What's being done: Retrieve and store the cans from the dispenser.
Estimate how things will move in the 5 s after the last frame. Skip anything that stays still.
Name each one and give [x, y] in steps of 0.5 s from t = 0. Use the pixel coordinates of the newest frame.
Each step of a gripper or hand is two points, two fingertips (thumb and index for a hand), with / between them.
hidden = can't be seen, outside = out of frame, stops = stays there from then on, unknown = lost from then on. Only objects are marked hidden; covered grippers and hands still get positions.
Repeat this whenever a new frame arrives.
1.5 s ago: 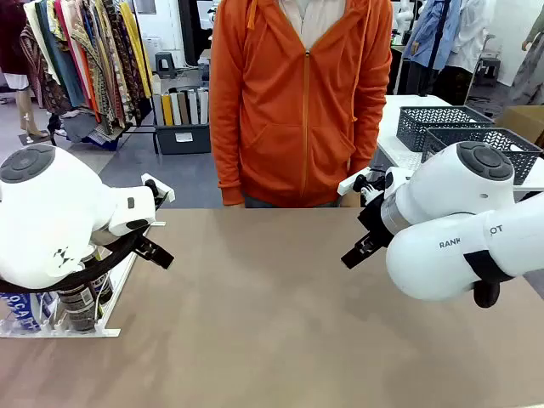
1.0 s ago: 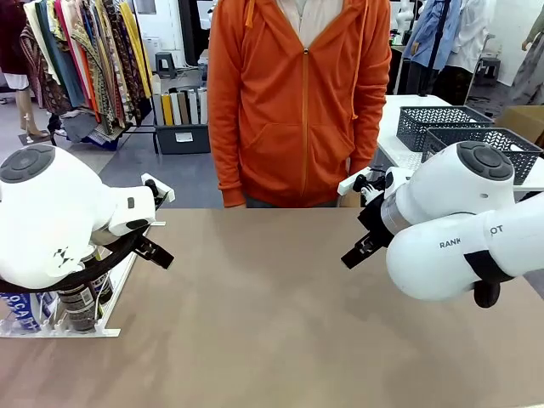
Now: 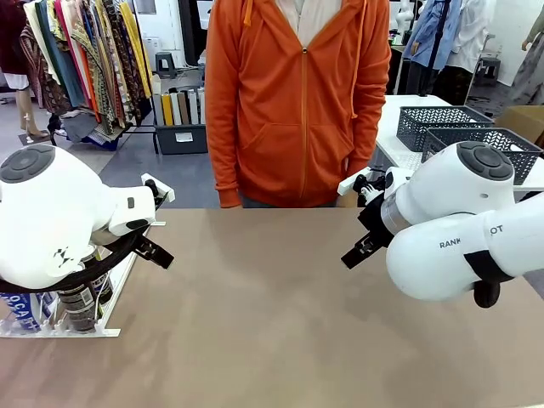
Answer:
dark perforated plastic basket: [481, 157] [481, 157] [481, 157] [481, 157] [477, 175] [473, 193] [469, 211] [437, 236] [405, 262] stops
hand on the left: outside outside outside [337, 201]/[330, 212] [358, 191]/[355, 205] [380, 180]/[381, 198] [401, 170]/[406, 190] [374, 183]/[373, 207] [347, 196]/[339, 223] [305, 191]/[300, 218] outside
hand on the right: [339, 210]/[345, 221] [353, 199]/[358, 211] [366, 188]/[371, 200] [380, 178]/[383, 190] [401, 169]/[409, 178] [422, 161]/[435, 166] [443, 153]/[462, 155] [425, 171]/[448, 179] [408, 189]/[434, 204] [379, 184]/[394, 196] [341, 203]/[348, 214]
robot's left gripper: [168, 266]/[140, 248] [173, 273]/[145, 256] [173, 247]/[147, 251] outside outside outside outside outside outside [27, 260]/outside [40, 286]/outside
robot's right gripper: [379, 242]/[351, 263] [372, 255]/[344, 274] [394, 254]/[374, 244] outside outside outside stops

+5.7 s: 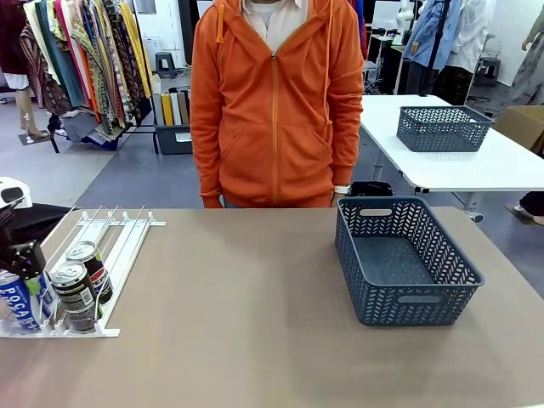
blue Pocari Sweat can: [20, 298] [19, 298] [11, 286] [0, 259] [29, 238] [103, 229] [177, 219] [212, 252] [247, 286] stops
blue Pocari Sweat can: [31, 276] [31, 276] [25, 287] [17, 298] stops
hand on the right: [332, 209]/[336, 221] [335, 207]/[340, 218] [340, 205]/[344, 218] [351, 206]/[355, 218] [361, 206]/[365, 218] stops
robot's left gripper: [35, 292]/outside [31, 294]/[0, 299] [27, 284]/outside outside outside [4, 216]/outside [192, 220]/[166, 218] [257, 285]/[235, 276] [258, 288]/[235, 279] [267, 285]/[229, 269] [246, 249]/[205, 238]

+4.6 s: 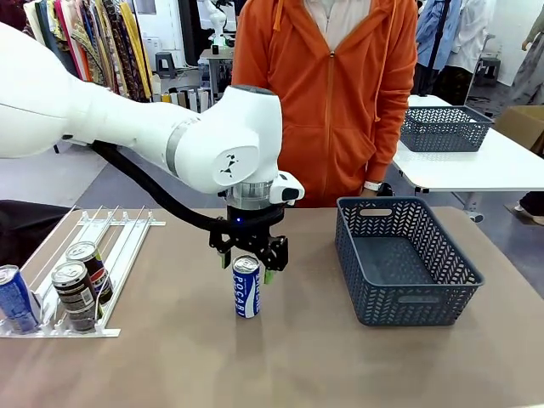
blue Pocari Sweat can: [246, 286] [246, 286] [246, 286] [274, 269] [353, 240] [403, 230] stops
hand on the left: outside [297, 199]/[290, 207] [276, 245]/[266, 254] [289, 246]/[279, 257] [365, 210]/[362, 222] [420, 204]/[421, 218] [383, 199]/[378, 213] outside outside outside outside
hand on the right: [360, 206]/[364, 218] [360, 206]/[364, 218] [357, 201]/[361, 213] [355, 198]/[360, 211] outside outside outside [336, 205]/[341, 217] [328, 208]/[333, 220] outside outside
robot's left gripper: [267, 283]/[229, 267] [227, 235]/[185, 227] [45, 187]/[20, 212] outside outside outside outside [1, 247]/outside [3, 245]/outside [17, 261]/outside [30, 279]/outside

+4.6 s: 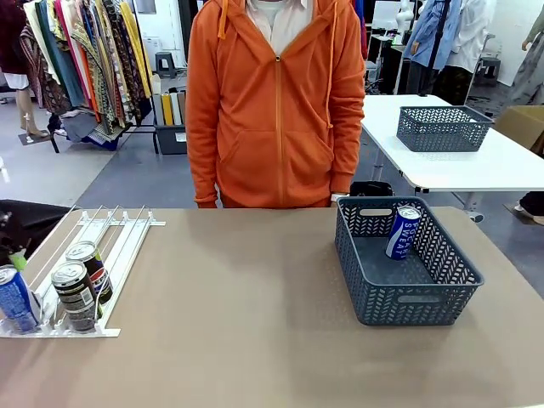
blue Pocari Sweat can: [17, 298] [16, 299] [15, 299] [14, 300] [12, 294] [7, 263] [23, 235] [39, 207] [111, 207] [236, 244] [245, 260]
robot's left gripper: [20, 267]/outside [31, 281]/outside [34, 282]/outside [29, 290]/outside [26, 291]/outside [5, 251]/outside outside outside [154, 178]/[128, 181] [257, 253]/[235, 249] [267, 275]/[245, 267]

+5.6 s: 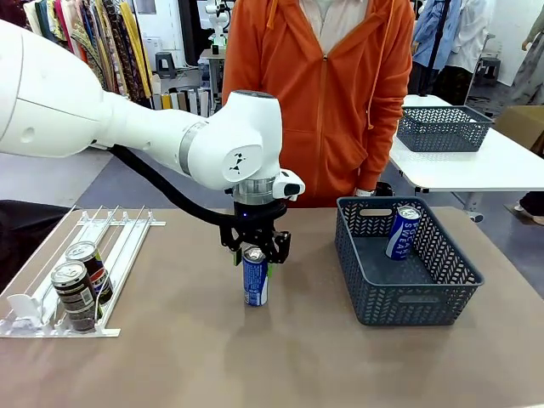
blue Pocari Sweat can: [255, 276] [255, 276] [255, 276] [283, 251] [339, 219] [372, 234] [372, 234] [372, 234] [372, 234] [372, 234] [376, 231]
hand on the left: outside outside [287, 215]/[281, 230] [300, 224]/[293, 237] [353, 189]/[344, 198] [388, 208]/[387, 221] [323, 194]/[318, 205] [260, 206]/[254, 216] [275, 201]/[270, 210] [291, 197]/[286, 204] [328, 188]/[332, 212]
hand on the right: outside outside outside [355, 207]/[359, 219] [356, 207]/[360, 218] outside outside [334, 205]/[340, 216] [346, 201]/[354, 209] [359, 196]/[368, 202] [392, 188]/[415, 192]
robot's left gripper: [269, 275]/[241, 265] [264, 242]/[225, 233] [129, 178]/[102, 198] outside outside outside [12, 191]/outside [78, 231]/[34, 242] [83, 262]/[38, 271] [92, 280]/[48, 287] [100, 284]/[56, 289]

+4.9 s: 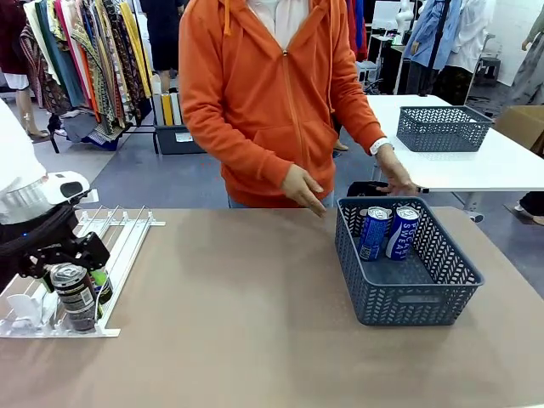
dark perforated plastic basket: [405, 262] [425, 243] [478, 187] [476, 163] [475, 153] stops
blue Pocari Sweat can: [403, 233] [415, 218] [459, 177] [458, 158] [457, 150] stops
blue Pocari Sweat can: [372, 234] [391, 218] [448, 178] [451, 155] [452, 145] stops
black Pepsi can: [77, 297] [77, 297] [76, 295] [67, 276] [40, 235] [42, 194] [48, 212] [176, 235] [259, 255] [272, 271] [273, 275]
black Pepsi can: [90, 273] [90, 273] [90, 273] [93, 272] [79, 297] stops
hand on the left: [321, 190]/[325, 212] [357, 182]/[359, 208] [428, 161]/[439, 179] [454, 152]/[456, 164] [411, 167]/[407, 178] outside outside outside outside [358, 195]/[351, 203] [410, 138]/[407, 147]
hand on the right: [388, 190]/[411, 194] [409, 182]/[428, 185] [431, 148]/[447, 145] [423, 133]/[434, 132] [403, 156]/[412, 159] [344, 205]/[353, 214] [327, 209]/[333, 220] [333, 207]/[340, 218] [346, 197]/[352, 207] [368, 174]/[373, 182] [394, 118]/[403, 122]
robot's left gripper: [101, 283]/[57, 288] [99, 284]/[54, 289] [92, 285]/[62, 288] [90, 279]/[59, 282] [58, 225]/[23, 224] [51, 177]/[20, 183] [62, 197]/[30, 198] [204, 205]/[178, 201] [283, 261]/[259, 250] [291, 276]/[269, 262] [298, 258]/[265, 240]

